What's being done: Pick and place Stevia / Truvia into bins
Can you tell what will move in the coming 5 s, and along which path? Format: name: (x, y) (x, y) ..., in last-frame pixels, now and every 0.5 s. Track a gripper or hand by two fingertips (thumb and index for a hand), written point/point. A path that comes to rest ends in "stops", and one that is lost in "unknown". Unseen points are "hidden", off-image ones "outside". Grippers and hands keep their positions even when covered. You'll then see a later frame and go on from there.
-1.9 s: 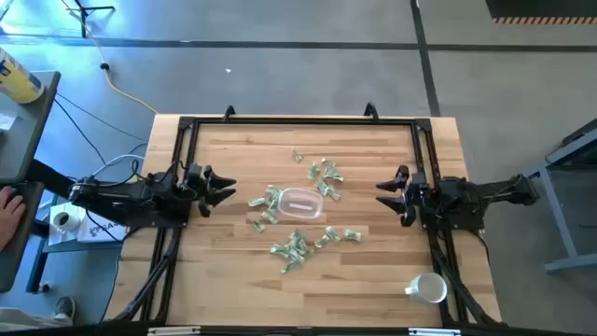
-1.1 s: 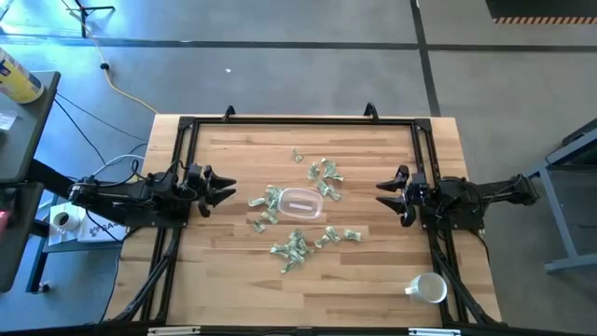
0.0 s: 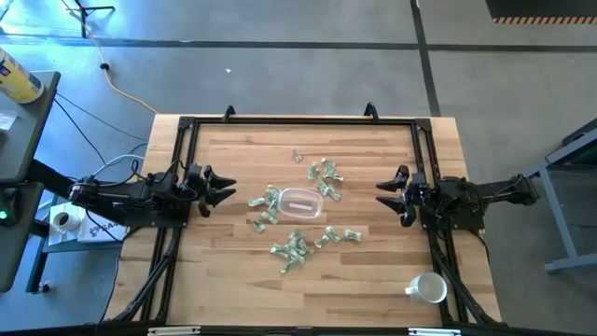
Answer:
green sweetener packet: (328, 163) (328, 163) (328, 163) (328, 163) (328, 163) hidden hidden hidden (328, 163) (328, 163) (313, 156)
robot's left gripper: (236, 182)/(236, 192) (236, 182)/(236, 192) (234, 182)/(228, 179) (227, 160)/(223, 155) (224, 156)/(222, 153) (231, 167)/(232, 167) (234, 170)/(236, 172) stops
robot's right gripper: (376, 198)/(375, 187) (376, 198)/(375, 187) (376, 195)/(376, 184) (381, 174)/(382, 168) (390, 155)/(388, 155) (353, 164)/(363, 161) (331, 162)/(335, 153) (328, 165)/(331, 156) (327, 165)/(330, 158) (327, 163)/(329, 160) (316, 152)/(316, 152)

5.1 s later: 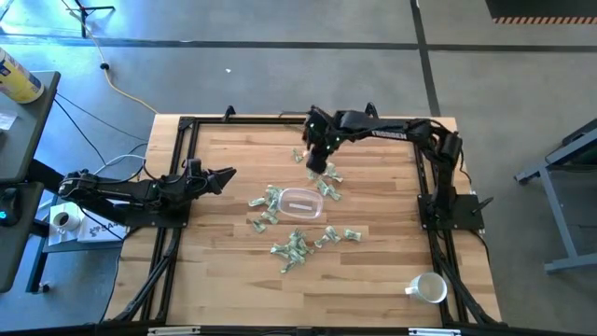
green sweetener packet: (310, 155) (302, 201) (305, 208) stops
green sweetener packet: (257, 202) (257, 202) (257, 202) hidden hidden hidden hidden hidden (298, 206) stops
robot's left gripper: (233, 169)/(237, 171) (238, 178)/(241, 182) (245, 187)/(250, 195) (257, 198)/(262, 209) (256, 193)/(260, 200) (285, 189)/(285, 191) (301, 200)/(304, 205) (277, 178)/(285, 188) (261, 189)/(268, 195) (253, 185)/(260, 190) (243, 185)/(249, 189)
robot's right gripper: (312, 160)/(312, 160) (307, 203)/(307, 202) (309, 193)/(311, 177) (333, 186)/(333, 169) (348, 185)/(353, 170) (351, 186)/(357, 171) (345, 177)/(350, 162) (332, 171)/(337, 157) (325, 172)/(327, 157) (293, 157)/(300, 145) (298, 154)/(304, 146)

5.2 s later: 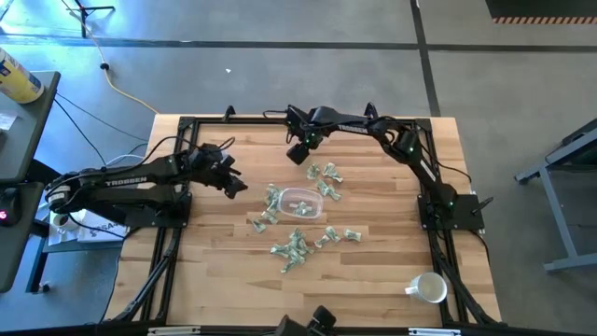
hand on the left: outside outside outside outside outside (262, 330)/(263, 324) (273, 321)/(272, 311) (267, 323)/(265, 313) outside outside outside
robot's left gripper: (243, 183)/(248, 188) (243, 183)/(248, 187) (243, 183)/(248, 187) (247, 181)/(252, 185) (280, 161)/(281, 171) (293, 149)/(291, 158) (299, 149)/(295, 157) (295, 153)/(293, 158) (294, 158)/(294, 159) (297, 190)/(296, 191) (293, 194)/(294, 201)
robot's right gripper: (301, 155)/(307, 149) (293, 155)/(302, 148) (295, 157)/(303, 151) (302, 158)/(309, 153) (330, 148)/(333, 138) (344, 143)/(348, 128) (348, 138)/(354, 124) (347, 139)/(353, 125) (349, 145)/(353, 130) (364, 180)/(370, 168) (347, 186)/(353, 174)

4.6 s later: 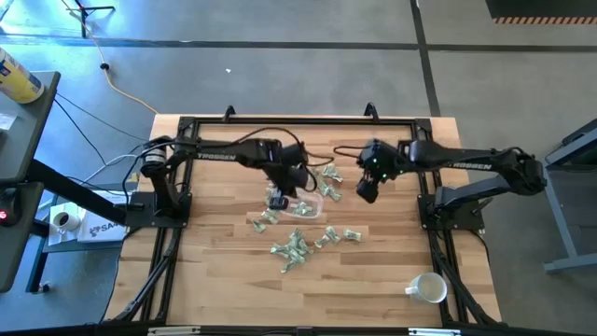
green sweetener packet: (336, 176) (336, 176) (336, 176) hidden (337, 174) hidden hidden (306, 200) stops
green sweetener packet: (275, 193) (275, 193) (275, 193) (275, 193) (275, 193) (275, 193) (275, 193) (275, 193) (276, 191) (270, 183) (286, 180)
robot's left gripper: (296, 197)/(296, 199) (292, 192)/(294, 203) (270, 185)/(274, 196) (249, 188)/(254, 196) (248, 184)/(252, 192) (252, 180)/(256, 187) (262, 192)/(266, 197) (267, 194)/(272, 200) (270, 196)/(272, 197) (258, 188)/(259, 189) (289, 185)/(290, 186)
robot's right gripper: (355, 185)/(362, 174) (347, 186)/(353, 174) (341, 181)/(346, 169) (334, 183)/(339, 172) (340, 174)/(341, 173) (314, 185)/(314, 185) (304, 199)/(307, 191) (315, 197)/(318, 183) (319, 180)/(322, 165) (332, 154)/(337, 141) (342, 156)/(344, 144)

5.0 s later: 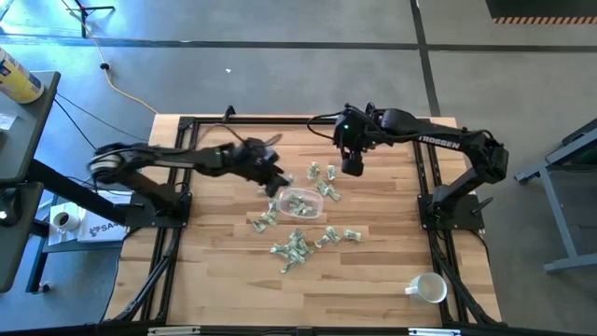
green sweetener packet: (286, 180) (307, 197) stops
green sweetener packet: (331, 173) (331, 173) (331, 173) hidden hidden hidden hidden hidden (304, 199) stops
robot's left gripper: (289, 185)/(290, 186) (303, 197)/(305, 200) (280, 182)/(284, 188) (247, 123)/(253, 127) (245, 101)/(248, 106) (245, 111)/(248, 116) (242, 136)/(246, 140) (250, 170)/(253, 176) (262, 178)/(264, 187) (265, 180)/(266, 193) (265, 187)/(265, 191)
robot's right gripper: (342, 156)/(344, 144) (348, 157)/(350, 146) (335, 162)/(339, 153) (327, 169)/(334, 163) (328, 176)/(336, 171) (331, 176)/(332, 176) (310, 191)/(310, 190) (309, 201)/(312, 191) (331, 183)/(336, 167) (336, 175)/(340, 159) (337, 171)/(341, 155)

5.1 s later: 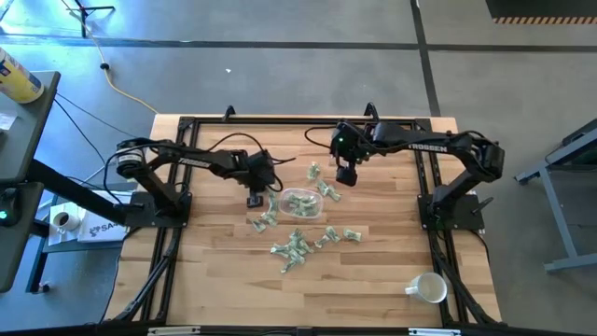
green sweetener packet: (266, 190) hidden hidden (285, 201) stops
green sweetener packet: (333, 193) (333, 193) (333, 193) (333, 193) (333, 193) (332, 193) (332, 190) (332, 188) hidden (304, 198) (304, 198)
robot's left gripper: (266, 186)/(266, 188) (291, 173)/(291, 174) (296, 198)/(297, 202) (283, 193)/(285, 204) (268, 164)/(271, 174) (254, 151)/(257, 160) (252, 153)/(255, 162) (248, 167)/(251, 175) (244, 185)/(247, 192) (249, 181)/(253, 188) (251, 179)/(255, 185)
robot's right gripper: (337, 171)/(341, 155) (348, 159)/(354, 143) (349, 179)/(353, 164) (337, 189)/(342, 174) (335, 200)/(341, 185) (329, 200)/(336, 187) (338, 195)/(339, 192) (314, 188)/(315, 187) (299, 201)/(300, 194) (315, 187)/(317, 174) (315, 173)/(315, 161)

